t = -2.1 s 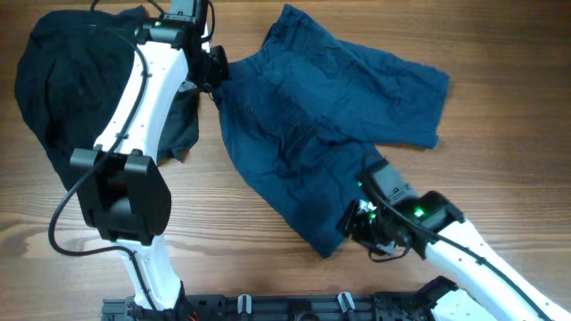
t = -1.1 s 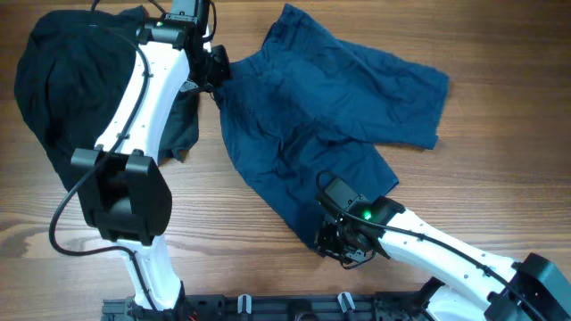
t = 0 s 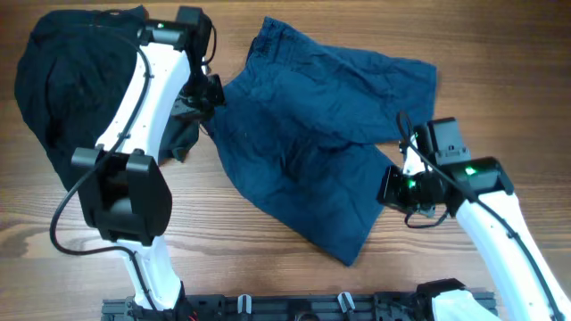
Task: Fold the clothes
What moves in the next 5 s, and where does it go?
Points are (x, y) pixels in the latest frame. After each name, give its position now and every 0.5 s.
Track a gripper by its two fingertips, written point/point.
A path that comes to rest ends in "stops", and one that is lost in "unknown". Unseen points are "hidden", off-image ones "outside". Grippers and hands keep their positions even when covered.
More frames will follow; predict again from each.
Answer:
blue shorts: (321, 132) (323, 139) (321, 146) (317, 151) (321, 148) (322, 147) (322, 147) (321, 140) (314, 137) (309, 146) (313, 136)
robot's left gripper: (207, 117)/(207, 117) (210, 169)/(210, 169) (208, 191)/(208, 191) (208, 192)/(208, 192) (210, 180)/(210, 180) (211, 177)/(211, 177) (211, 177)/(211, 177) (211, 175)/(211, 175) (188, 156)/(188, 156) (171, 165)/(171, 165) (190, 89)/(190, 89)
robot's right gripper: (380, 199)/(380, 199) (383, 184)/(383, 184) (379, 181)/(379, 181) (382, 214)/(392, 218) (381, 248)/(401, 262) (392, 246)/(409, 261) (389, 250)/(400, 259) (382, 237)/(383, 237) (407, 187)/(408, 187) (428, 190)/(429, 190) (417, 120)/(417, 120)

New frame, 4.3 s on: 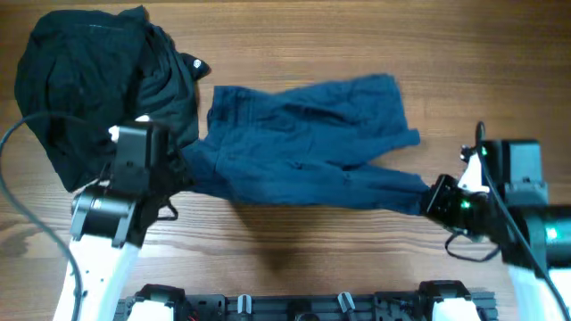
blue shorts: (306, 148) (314, 143) (310, 127) (311, 115) (311, 114) (313, 114) (315, 112) (317, 109) (315, 109) stops
robot's left gripper: (172, 167)/(172, 167) (184, 116)/(184, 116) (199, 75)/(199, 75) (198, 71)/(199, 70) (170, 75)/(211, 59) (235, 88)/(235, 88) (236, 102)/(236, 102) (235, 105)/(235, 105) (228, 103)/(229, 103) (209, 93)/(238, 87) (247, 101)/(247, 101)
robot's right gripper: (424, 200)/(424, 201) (423, 142)/(423, 142) (410, 96)/(410, 96) (400, 75)/(401, 75) (376, 62)/(414, 69) (369, 82)/(369, 83) (360, 99)/(360, 99) (360, 49)/(362, 49) (359, 65)/(367, 66) (346, 62)/(381, 66) (350, 92)/(357, 93)

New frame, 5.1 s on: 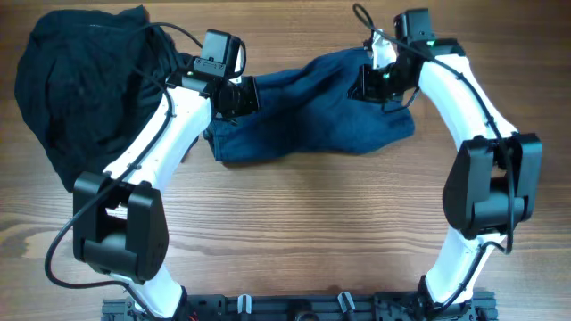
blue shorts: (312, 109) (312, 109) (318, 114) (323, 120) (322, 120) (321, 119) (321, 119) (321, 119) (321, 120) (328, 123) (327, 120)
robot's left gripper: (250, 102)/(250, 102) (244, 102)/(244, 102) (242, 105)/(242, 105) (238, 104)/(238, 104) (222, 101)/(222, 101) (198, 108)/(199, 108) (198, 112)/(202, 111) (215, 111)/(230, 108) (218, 115)/(233, 112) (241, 120)/(241, 120) (245, 103)/(246, 103)
robot's right gripper: (350, 96)/(353, 96) (373, 113)/(373, 113) (383, 129)/(383, 129) (391, 133)/(391, 133) (409, 108)/(409, 108) (399, 112)/(399, 112) (389, 124)/(389, 124) stops

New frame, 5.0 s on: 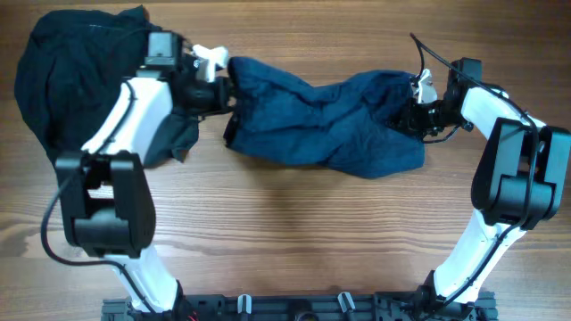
blue shorts: (327, 120) (337, 119) (362, 118) (363, 119) (363, 121) (363, 121) (362, 121) (361, 120) (361, 120) (381, 119) (387, 120)
robot's left gripper: (245, 103)/(246, 103) (272, 97)/(273, 96) (342, 93)/(343, 93) (372, 94)/(376, 95) (353, 75)/(389, 84) (264, 36)/(304, 35) (234, 54)/(275, 48) (231, 59)/(273, 53) (231, 60)/(273, 54) stops
robot's right gripper: (389, 124)/(389, 124) (389, 124)/(389, 124) (387, 125)/(387, 125) (386, 125)/(386, 125) (389, 126)/(389, 126) (418, 94)/(425, 96) (368, 97)/(394, 101) (356, 99)/(368, 102) (363, 98)/(363, 99) (424, 104)/(425, 104) (446, 78)/(452, 81)

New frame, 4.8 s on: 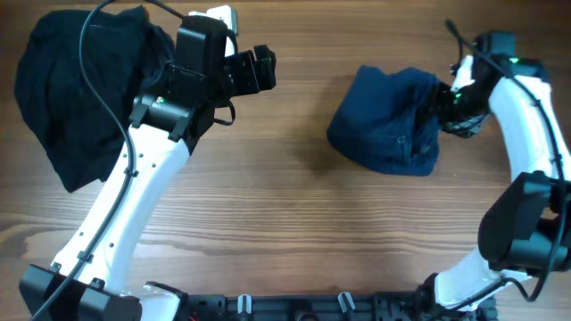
blue shorts: (387, 120) (387, 120) (389, 121) (392, 123) (394, 124) (394, 119) (399, 111) (501, 115) (526, 122) stops
robot's left gripper: (230, 63)/(272, 57) (231, 64)/(273, 58) (231, 65)/(273, 59) (233, 70)/(276, 64) (235, 76)/(278, 69) (234, 74)/(276, 68) (234, 72)/(276, 65) (235, 64)/(278, 57) (235, 63)/(279, 56) (235, 65)/(278, 58) (234, 67)/(278, 61)
robot's right gripper: (421, 114)/(444, 125) (414, 88)/(415, 88) (405, 143)/(405, 143) (405, 134)/(411, 137) (417, 105)/(418, 106) (391, 104)/(391, 104) (401, 91)/(401, 91) (522, 106)/(522, 106) outside (420, 69)/(437, 74) (438, 105)/(456, 111)

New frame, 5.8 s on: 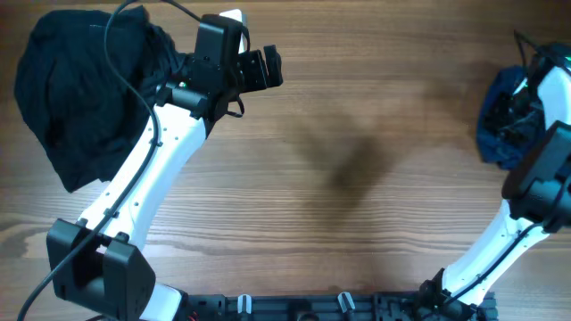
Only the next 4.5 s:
blue shorts: (528, 119) (542, 119) (542, 119) (542, 119) (535, 119) (532, 120) (534, 120) (534, 120) (535, 120) (541, 119)
robot's right gripper: (487, 127)/(509, 139) (502, 128)/(521, 141) (536, 101)/(547, 111) (550, 82)/(550, 82) (502, 101)/(503, 102) (494, 102)/(494, 103) (545, 91)/(567, 103) (563, 101)/outside (565, 106)/(565, 106) outside

